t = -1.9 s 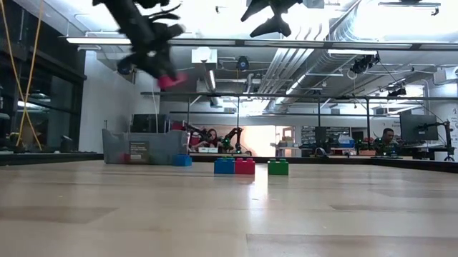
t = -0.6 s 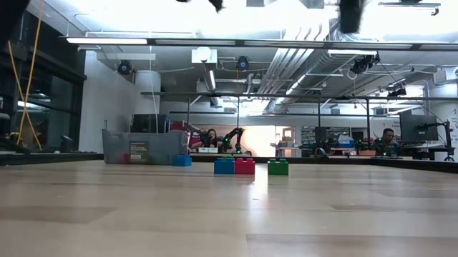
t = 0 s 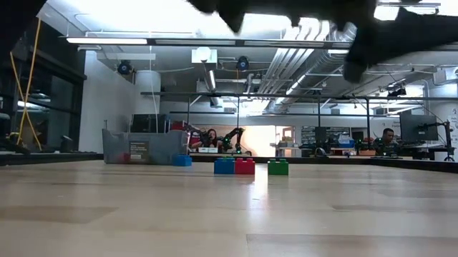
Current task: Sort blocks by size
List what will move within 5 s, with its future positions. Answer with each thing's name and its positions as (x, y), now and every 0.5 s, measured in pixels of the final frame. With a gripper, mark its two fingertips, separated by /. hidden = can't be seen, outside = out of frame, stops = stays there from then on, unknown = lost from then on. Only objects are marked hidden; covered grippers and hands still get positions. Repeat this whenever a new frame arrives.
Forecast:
red toy block: hidden hidden hidden hidden hidden hidden (7, 175) (19, 172) (30, 169) (37, 168) hidden
robot's left gripper: outside (217, 43)/outside outside outside outside (114, 78)/(114, 78) outside outside outside (138, 124)/(135, 119) outside
robot's right gripper: outside outside outside outside outside outside outside outside outside outside outside/(323, 3)

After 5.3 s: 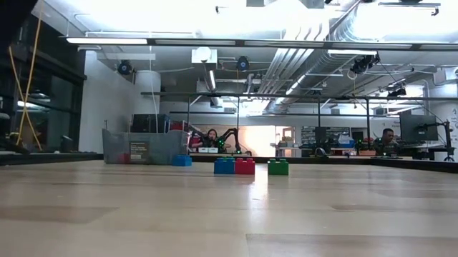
green toy block: (278, 167) (278, 167) (278, 167) (278, 167) (278, 167) (278, 167) (278, 167) (278, 167) (217, 112) hidden hidden
robot's left gripper: outside outside (307, 39)/(306, 6) (218, 56)/(213, 28) (203, 18)/outside outside outside outside outside outside outside
robot's right gripper: outside/(325, 3) outside/(325, 4) outside/(325, 4) (303, 2)/(321, 13) (274, 80)/(280, 85) (287, 122)/(287, 131) (282, 157)/(281, 154) (275, 176)/(273, 173) (226, 116)/(230, 118) (153, 96)/(161, 101) (163, 78)/(182, 90)

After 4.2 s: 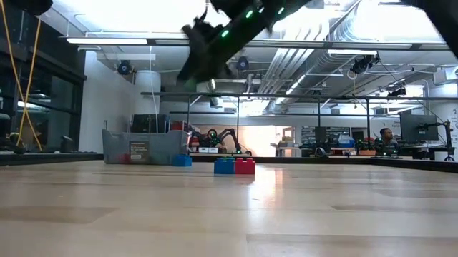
red toy block: (245, 166) (245, 166) (245, 166) (245, 166) (245, 166) (230, 139) (192, 72) (184, 101) (176, 131) (167, 160) (167, 160)
robot's right gripper: (181, 80)/(187, 84) (147, 100)/(163, 109) (194, 81)/(209, 91) (236, 132)/(231, 137) (246, 170)/(246, 164) (240, 167)/(240, 165) (188, 72)/(192, 74) (162, 89)/(169, 95) (172, 85)/(186, 96) (178, 115)/(190, 122) (173, 145)/(189, 145)

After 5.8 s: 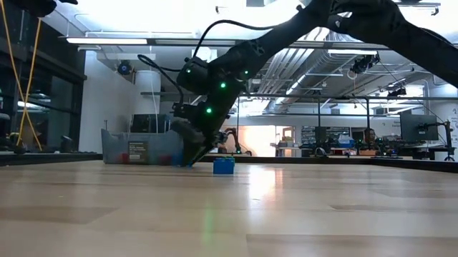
blue toy block: (182, 161) (170, 161) (170, 161) (171, 162) (172, 162) (171, 142) (166, 127) hidden hidden hidden hidden
green toy block: (229, 161) (229, 161) (229, 161) (229, 161) (229, 161) (229, 161) (229, 161) (229, 161) (229, 161) (230, 161) (224, 152)
robot's right gripper: (185, 172)/(191, 171) (186, 115)/(186, 115) (167, 128)/(177, 134) (159, 155)/(181, 155) (163, 170)/(181, 169) (162, 103)/(170, 105) (162, 101)/(173, 106) (170, 102)/(187, 110) (216, 142)/(237, 144) (215, 160)/(238, 162) (223, 167)/(233, 167)

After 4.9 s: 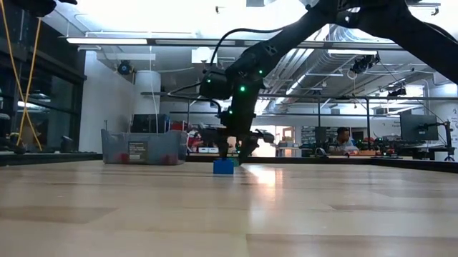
green toy block: (232, 161) (192, 117) (167, 119) hidden hidden hidden hidden hidden hidden hidden hidden
blue toy block: (223, 166) (223, 166) (223, 166) (223, 166) (223, 166) (223, 166) (223, 166) (223, 166) (223, 166) (223, 166) (203, 138)
robot's right gripper: (221, 169)/(236, 170) (185, 121)/(194, 124) (157, 110)/(171, 120) (168, 102)/(191, 113) (198, 143)/(229, 142) (256, 110)/(280, 101) (284, 82)/(318, 103) (208, 129)/(249, 144) (202, 159)/(244, 165) (209, 177)/(248, 179) (195, 142)/(209, 145)

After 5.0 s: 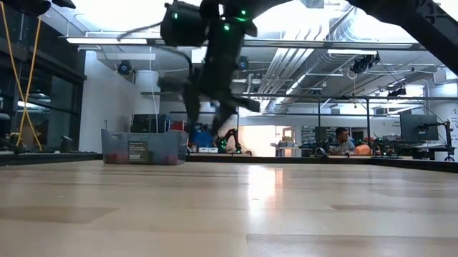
blue toy block: (203, 138) (176, 108) (166, 110) (168, 134) (169, 153) stops
robot's left gripper: outside outside outside outside outside (151, 4)/(151, 4) (147, 64)/(147, 64) (118, 137)/(118, 137) (122, 76)/(122, 76) (117, 46)/(117, 46) (116, 45)/(116, 45)
robot's right gripper: (195, 142)/(209, 145) (167, 96)/(176, 103) (155, 78)/(172, 99) (230, 57)/(248, 66) (354, 60)/(355, 61) (352, 51)/(352, 51) (351, 28)/(351, 28) (349, 36)/(349, 36) (350, 50)/(350, 50) (361, 78)/(361, 78) (366, 56)/(365, 56)

